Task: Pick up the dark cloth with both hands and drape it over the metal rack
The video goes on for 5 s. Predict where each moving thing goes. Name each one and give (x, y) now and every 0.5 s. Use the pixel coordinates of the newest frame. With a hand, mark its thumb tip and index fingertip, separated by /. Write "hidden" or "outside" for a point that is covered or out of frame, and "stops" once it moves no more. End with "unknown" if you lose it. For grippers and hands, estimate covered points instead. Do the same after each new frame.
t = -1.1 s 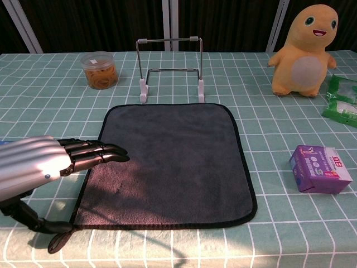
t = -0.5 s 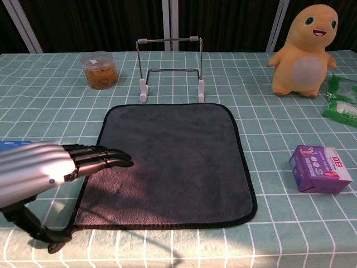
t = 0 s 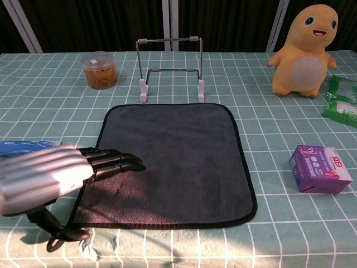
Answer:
dark grey and blue cloth: (167, 162) (168, 161) (169, 160) (171, 156) (174, 150) (174, 144) (174, 141) (174, 140) (174, 136) (175, 120) (177, 98)
left robot hand: (89, 235)/(146, 168) (93, 208)/(132, 171) (97, 191)/(114, 180) (106, 169)/(115, 161) (117, 135)/(125, 125) (127, 114)/(133, 104) (132, 103)/(137, 95) (131, 102)/(136, 94) (131, 100)/(135, 92) (123, 84)/(127, 75) (114, 58)/(116, 48)
right robot hand: outside outside outside outside (356, 151)/(331, 81) (294, 193)/(257, 118) (254, 214)/(217, 142) (236, 204)/(214, 152) (234, 182)/(234, 172) (238, 137)/(242, 126) (238, 73)/(243, 54)

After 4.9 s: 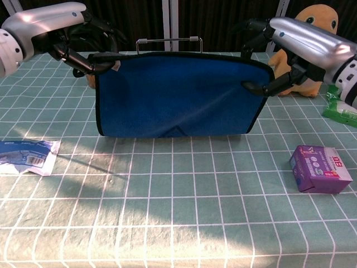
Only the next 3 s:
dark grey and blue cloth: (178, 102) (176, 81) (170, 56) (169, 46) (170, 56) (171, 63) (172, 64)
left robot hand: (113, 65)/(115, 55) (118, 30)/(120, 21) (113, 11)/(115, 2) outside outside outside outside
right robot hand: (242, 84)/(245, 63) (224, 32)/(234, 17) (214, 16)/(224, 1) outside (197, 7)/(203, 3) outside outside

